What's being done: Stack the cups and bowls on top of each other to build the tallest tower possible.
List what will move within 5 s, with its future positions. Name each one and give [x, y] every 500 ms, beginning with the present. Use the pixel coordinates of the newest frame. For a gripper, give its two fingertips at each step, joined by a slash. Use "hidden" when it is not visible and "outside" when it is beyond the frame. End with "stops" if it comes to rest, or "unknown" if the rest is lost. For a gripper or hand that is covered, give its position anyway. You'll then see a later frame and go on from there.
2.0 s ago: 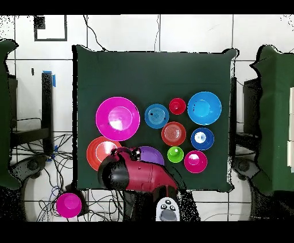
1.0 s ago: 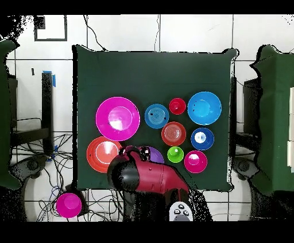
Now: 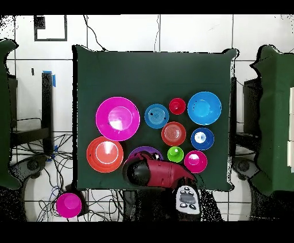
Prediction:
gripper: [143, 155]/[152, 155] [149, 150]/[158, 149] [153, 146]/[161, 146] [149, 146]/[157, 145] [153, 147]/[161, 146] [159, 147]/[167, 147] [157, 147]/[165, 148] [152, 146]/[160, 146] [151, 139]/[159, 138] [150, 136]/[158, 135] [150, 136]/[158, 135]

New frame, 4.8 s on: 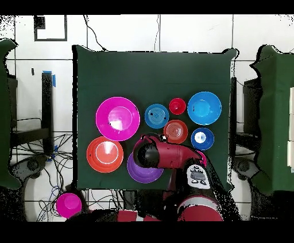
gripper: [150, 136]/[158, 135] [150, 136]/[159, 135] [157, 137]/[165, 137] [159, 139]/[167, 139] [158, 138]/[166, 138] [157, 138]/[165, 138] [161, 136]/[161, 136] [162, 135]/[162, 135] [162, 134]/[162, 134] [162, 133]/[162, 133] [163, 131]/[163, 131]

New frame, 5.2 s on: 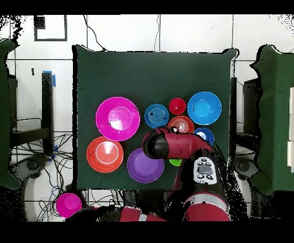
small red-orange bowl: [181, 128] [184, 126] [187, 127] [189, 120] [193, 108] [194, 101] [193, 98] [192, 97] [191, 96] stops
gripper: [166, 129]/[166, 129] [169, 127]/[169, 127] [171, 127]/[171, 127] [173, 119]/[173, 119] [177, 107]/[177, 107] [178, 101]/[178, 101] [177, 99]/[177, 99] [175, 100]/[175, 100] [176, 100]/[176, 100] [176, 98]/[176, 98] [176, 97]/[176, 97]

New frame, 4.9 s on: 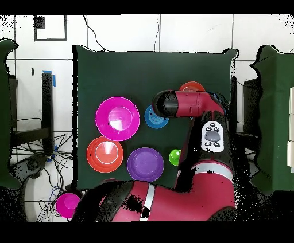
small red-orange bowl: [192, 94] [191, 94] [191, 94] [192, 91] [194, 87] [195, 84] [194, 82] [190, 83] [189, 84] [187, 79] [185, 76]
gripper: [176, 97]/[176, 97] [175, 97]/[175, 97] [174, 95]/[174, 95] [176, 93]/[176, 93] [176, 90]/[176, 90] [177, 85]/[177, 85] [177, 85]/[177, 85] [174, 88]/[174, 88] [173, 89]/[173, 89] [169, 82]/[169, 82] [167, 77]/[167, 77]

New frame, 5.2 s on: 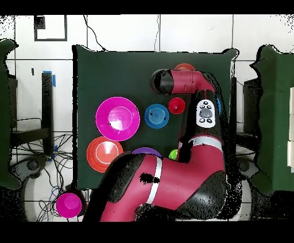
small red-orange bowl: [184, 76] [187, 77] [188, 76] [190, 75] [191, 75] [191, 75] [191, 75] [191, 75] [191, 75] [191, 75] hidden
gripper: [167, 77]/[167, 77] [169, 78]/[169, 78] [171, 77]/[171, 77] [173, 77]/[173, 77] [173, 77]/[173, 77] [171, 78]/[176, 76] [169, 78]/[177, 76] [170, 77]/[178, 75] [173, 70]/[181, 69] [172, 64]/[182, 63] [164, 73]/[173, 72]

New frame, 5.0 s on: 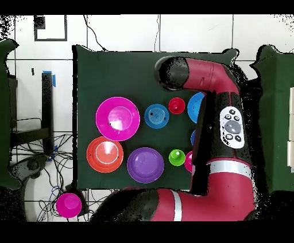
gripper: [164, 72]/[174, 72] [151, 87]/[160, 88] [140, 104]/[150, 105] [136, 122]/[146, 122] [137, 143]/[147, 143] [144, 155]/[154, 156] [149, 164]/[157, 167] [150, 173]/[156, 177] [148, 170]/[154, 174] stops

